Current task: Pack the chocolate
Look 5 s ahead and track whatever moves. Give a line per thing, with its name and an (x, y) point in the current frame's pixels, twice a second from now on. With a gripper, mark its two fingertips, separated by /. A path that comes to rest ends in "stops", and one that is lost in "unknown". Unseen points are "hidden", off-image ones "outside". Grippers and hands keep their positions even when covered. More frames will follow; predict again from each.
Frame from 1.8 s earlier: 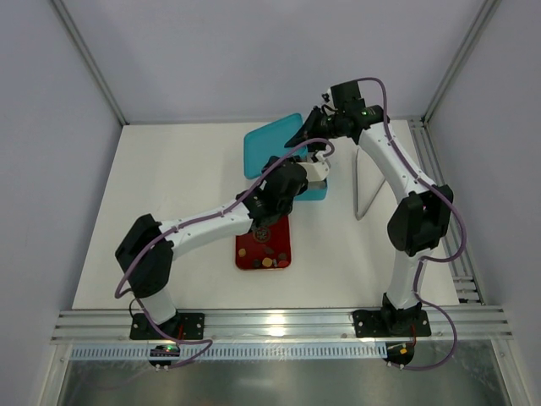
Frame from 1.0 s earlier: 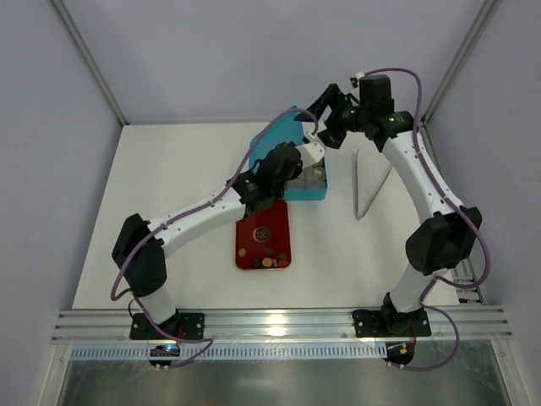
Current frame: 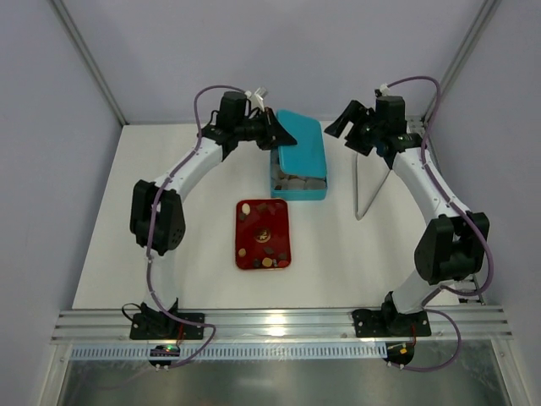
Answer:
teal square lid: (301, 145) (303, 143) (300, 148) (297, 156) (294, 160) (290, 162) stops
robot's left gripper: (294, 143)/(295, 143) (295, 143)/(296, 142) (290, 146)/(290, 145) (287, 153)/(287, 152) (284, 158)/(285, 157) (277, 162)/(279, 156) (269, 166)/(273, 157) (266, 172)/(270, 163) (265, 174)/(269, 167) (266, 173)/(270, 166) (267, 177)/(272, 170)
robot's right gripper: (327, 131)/(345, 143) (321, 143)/(339, 154) (319, 145)/(335, 156) (318, 148)/(334, 159) (316, 149)/(333, 160) (316, 150)/(333, 161) (316, 150)/(332, 160) (313, 154)/(328, 164) (312, 156)/(327, 166) stops

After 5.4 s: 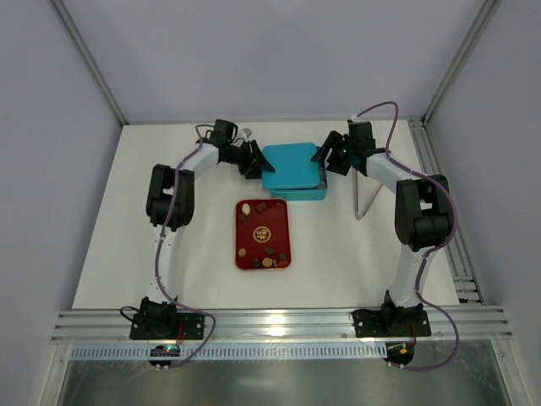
robot's right gripper: (312, 160)/(326, 168) (312, 160)/(325, 168) (312, 160)/(325, 167) (311, 160)/(323, 167) (311, 160)/(323, 167) (310, 165)/(322, 172) (310, 167)/(320, 173) (312, 169)/(320, 174) (315, 172)/(320, 176) (314, 183)/(321, 188) (313, 186)/(320, 191)

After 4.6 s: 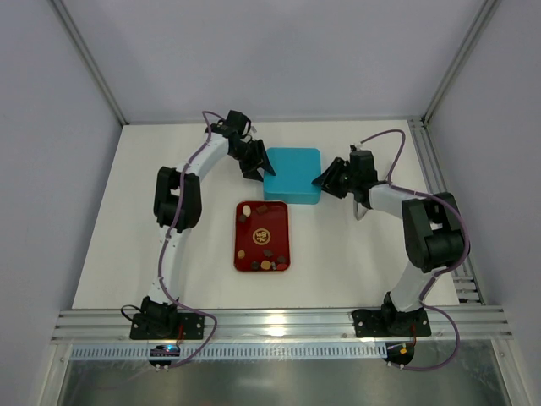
robot's left gripper: (265, 182)/(274, 177) (264, 182)/(273, 177) (262, 180)/(270, 176) (254, 175)/(270, 169) (253, 174)/(271, 168) (251, 171)/(268, 165) (254, 171)/(269, 166) (253, 171)/(269, 166) (253, 172)/(269, 167) (253, 173)/(269, 167) (253, 179)/(269, 172)
robot's right gripper: (314, 184)/(321, 188) (313, 186)/(319, 191) (312, 187)/(317, 191) (295, 197)/(303, 202) (315, 177)/(326, 185) (311, 170)/(319, 176) (312, 167)/(316, 171) (314, 164)/(317, 167) (312, 161)/(316, 163) (312, 160)/(316, 162) (307, 159)/(316, 163)

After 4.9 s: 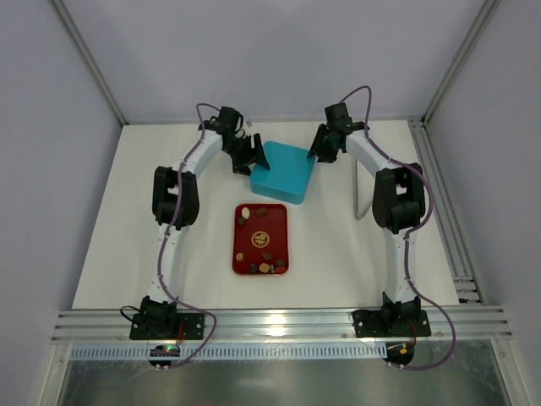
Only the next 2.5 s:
robot's left gripper: (254, 177)/(269, 171) (255, 185)/(270, 179) (253, 184)/(268, 177) (237, 160)/(254, 153) (221, 180)/(241, 175) (211, 190)/(232, 187)
robot's right gripper: (309, 159)/(317, 163) (302, 159)/(313, 163) (301, 157)/(316, 162) (314, 129)/(333, 136) (340, 159)/(362, 166) (351, 181)/(373, 187)

